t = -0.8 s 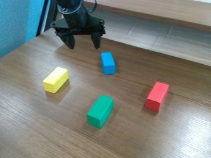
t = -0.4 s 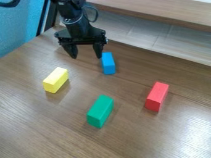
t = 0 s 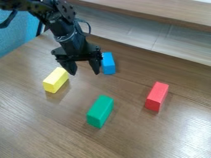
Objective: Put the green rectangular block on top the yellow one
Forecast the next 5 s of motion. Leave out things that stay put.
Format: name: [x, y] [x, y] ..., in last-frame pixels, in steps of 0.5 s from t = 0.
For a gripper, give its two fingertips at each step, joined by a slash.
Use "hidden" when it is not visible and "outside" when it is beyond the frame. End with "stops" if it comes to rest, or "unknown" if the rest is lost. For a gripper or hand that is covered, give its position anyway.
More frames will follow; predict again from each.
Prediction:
green rectangular block: [100, 111] [100, 111] [100, 111] [97, 108] [85, 89] [63, 67] [55, 67] [54, 69] stops
black robot gripper: [73, 75]/[97, 74] [84, 92]/[108, 94] [89, 109]/[113, 114] [86, 111]/[109, 117] [75, 93]/[96, 96] [55, 73]/[75, 73] [47, 74]/[66, 73] [45, 75]/[65, 74] [43, 74]/[68, 71] [61, 63]/[87, 62] [72, 57]/[98, 57]

